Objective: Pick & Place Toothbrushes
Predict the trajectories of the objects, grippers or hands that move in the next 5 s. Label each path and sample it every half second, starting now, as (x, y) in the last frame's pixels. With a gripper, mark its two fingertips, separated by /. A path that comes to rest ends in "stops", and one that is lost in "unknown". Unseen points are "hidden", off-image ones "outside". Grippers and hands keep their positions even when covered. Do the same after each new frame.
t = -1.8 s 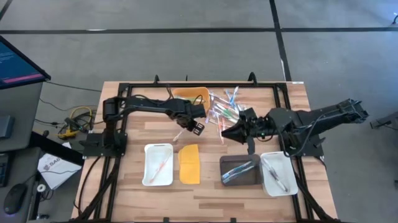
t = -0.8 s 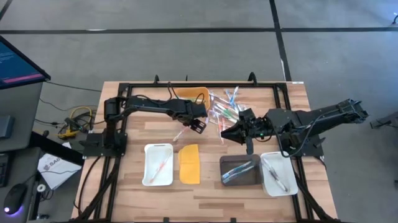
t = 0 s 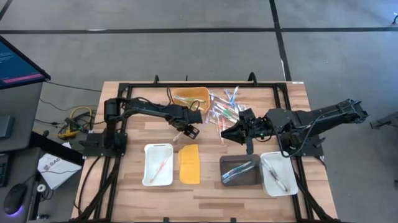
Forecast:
orange and white toothbrush: (185, 129) (185, 129) (186, 132) (191, 133) (199, 119) (207, 104) (207, 111) (202, 124) (197, 131) (195, 136) (195, 135)
robot's left gripper: (181, 127)/(187, 130) (182, 131)/(185, 132) (186, 132)/(187, 132) (191, 138)/(191, 138) (209, 118)/(209, 119) (207, 106)/(207, 107) (206, 110)/(206, 110) (200, 120)/(200, 120) (197, 133)/(197, 133) (194, 132)/(194, 132) (194, 130)/(194, 131)
robot's right gripper: (221, 136)/(221, 134) (221, 136)/(221, 134) (221, 135)/(221, 133) (221, 135)/(221, 133) (221, 135)/(221, 134) (221, 136)/(221, 135) (224, 137)/(223, 138) (222, 139)/(222, 141) (210, 143)/(211, 146) (205, 146)/(206, 148) (205, 135)/(206, 143)

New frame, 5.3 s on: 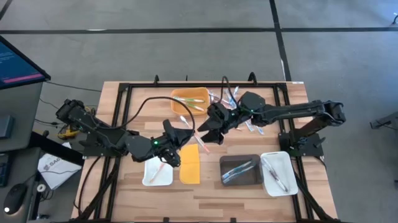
orange and white toothbrush: (195, 134) (195, 133) (194, 134) (194, 132) (197, 123) (206, 105) (216, 87) (218, 83) (204, 100) (197, 105) (196, 103)
robot's left gripper: (195, 131)/(195, 131) (194, 130)/(194, 130) (193, 131)/(193, 131) (192, 129)/(192, 130) (191, 126)/(191, 130) (179, 114)/(181, 119) (166, 102)/(169, 107) (183, 101)/(181, 105) (194, 105)/(192, 106) (197, 106)/(195, 107) (198, 102)/(197, 103)
robot's right gripper: (198, 131)/(198, 142) (193, 135)/(194, 144) (193, 137)/(194, 143) (193, 141)/(193, 142) (192, 137)/(192, 138) (197, 122)/(197, 122) (215, 87)/(215, 88) (213, 90)/(213, 90) (196, 113)/(196, 113) (190, 115)/(190, 115) (190, 112)/(190, 112)

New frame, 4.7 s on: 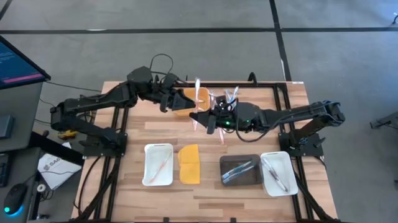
orange and white toothbrush: (197, 104) (196, 102) (195, 99) (191, 102) (175, 124) (161, 144) (158, 153) (157, 157) (158, 158) (159, 162) (159, 163)
robot's left gripper: (197, 105)/(196, 106) (200, 101)/(199, 102) (199, 102)/(199, 102) (194, 97)/(194, 97) (171, 120)/(171, 121) (162, 148)/(162, 148) (161, 160)/(161, 160) (161, 160)/(162, 160) (166, 159)/(166, 159) (165, 159)/(165, 159) (160, 158)/(160, 157)
robot's right gripper: (190, 114)/(190, 113) (190, 110)/(191, 110) (190, 110)/(191, 109) (194, 109)/(196, 107) (219, 103)/(222, 101) (234, 110)/(237, 108) (232, 124)/(237, 121) (230, 129)/(235, 124) (229, 122)/(234, 122) (245, 127)/(248, 123) (255, 121)/(256, 116)

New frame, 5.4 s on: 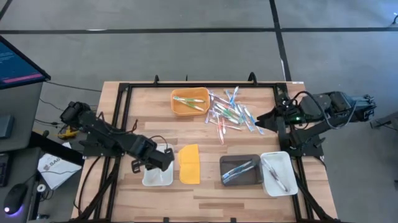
robot's left gripper: (159, 166)/(159, 166) (158, 164)/(159, 164) (159, 162)/(160, 162) (157, 164)/(159, 163) (156, 165)/(161, 163) (157, 167)/(163, 165) (173, 134)/(176, 132) (181, 113)/(185, 112) (190, 111)/(193, 112) (190, 117)/(192, 119) (190, 116)/(192, 118)
robot's right gripper: (255, 123)/(257, 119) (255, 123)/(257, 119) (256, 124)/(258, 119) (256, 124)/(258, 119) (256, 123)/(258, 119) (255, 120)/(258, 115) (251, 110)/(255, 106) (237, 99)/(243, 97) (248, 100)/(256, 96) (256, 103)/(262, 94) (268, 105)/(271, 100)

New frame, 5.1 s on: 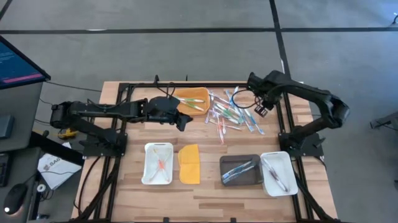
blue and white toothbrush: (254, 121) (254, 121) (254, 121) (250, 126) (244, 133) (241, 138) stops
robot's right gripper: (271, 106)/(273, 103) (269, 113)/(269, 113) (265, 123)/(265, 123) (257, 131)/(257, 131) (231, 129)/(231, 129) (226, 120)/(226, 120) (241, 122)/(241, 122) (241, 135)/(245, 130) (239, 140)/(243, 135) (242, 140)/(245, 136) (245, 139)/(245, 138)

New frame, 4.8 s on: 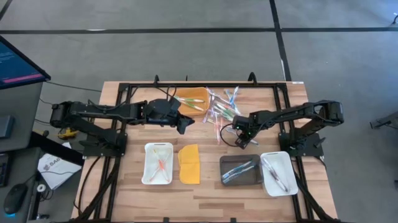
blue and white toothbrush: (242, 137) (243, 137) (240, 146) (239, 167) (237, 171) stops
robot's right gripper: (243, 140)/(245, 137) (245, 138)/(245, 138) (237, 141)/(237, 141) (237, 168)/(237, 167) (238, 171)/(238, 170) (238, 171)/(238, 171) (237, 172)/(239, 167) (238, 169)/(239, 158) (233, 140)/(237, 129) (251, 123)/(254, 113) (252, 127)/(251, 116)

